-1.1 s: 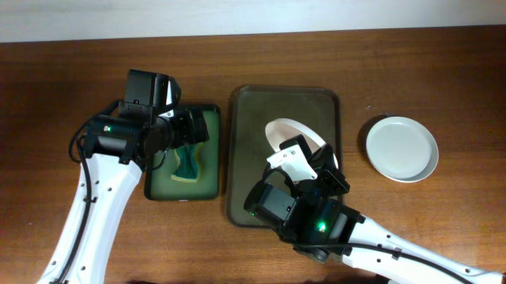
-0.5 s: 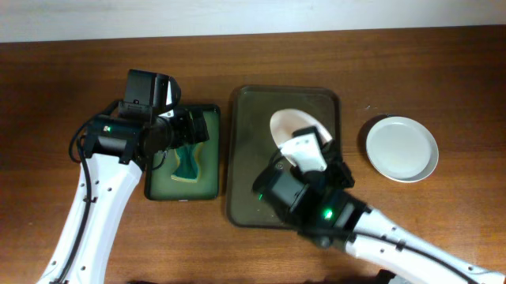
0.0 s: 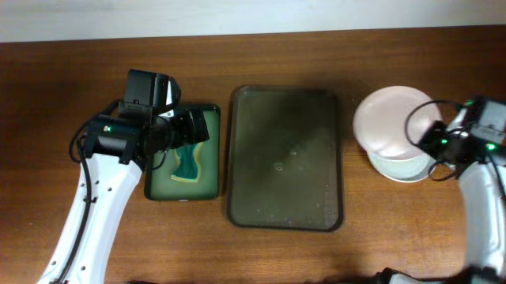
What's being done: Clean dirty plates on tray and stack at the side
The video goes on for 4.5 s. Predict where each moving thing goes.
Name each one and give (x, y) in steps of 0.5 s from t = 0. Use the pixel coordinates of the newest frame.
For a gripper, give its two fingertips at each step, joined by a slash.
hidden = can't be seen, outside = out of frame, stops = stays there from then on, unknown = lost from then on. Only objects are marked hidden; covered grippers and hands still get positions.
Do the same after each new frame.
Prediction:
pale pink plate: (398, 123) (402, 136) (406, 146) stops
robot's left gripper: (164, 135)/(204, 124) (164, 135)/(204, 124) (164, 135)/(204, 124) (164, 135)/(204, 124) (164, 135)/(204, 124) (128, 159)/(172, 148) (120, 183)/(157, 173) (126, 185)/(162, 175) stops
robot's right gripper: (431, 142)/(431, 142) (343, 140)/(374, 145) (336, 172)/(378, 150) (344, 181)/(384, 172) (343, 177)/(383, 168) stops

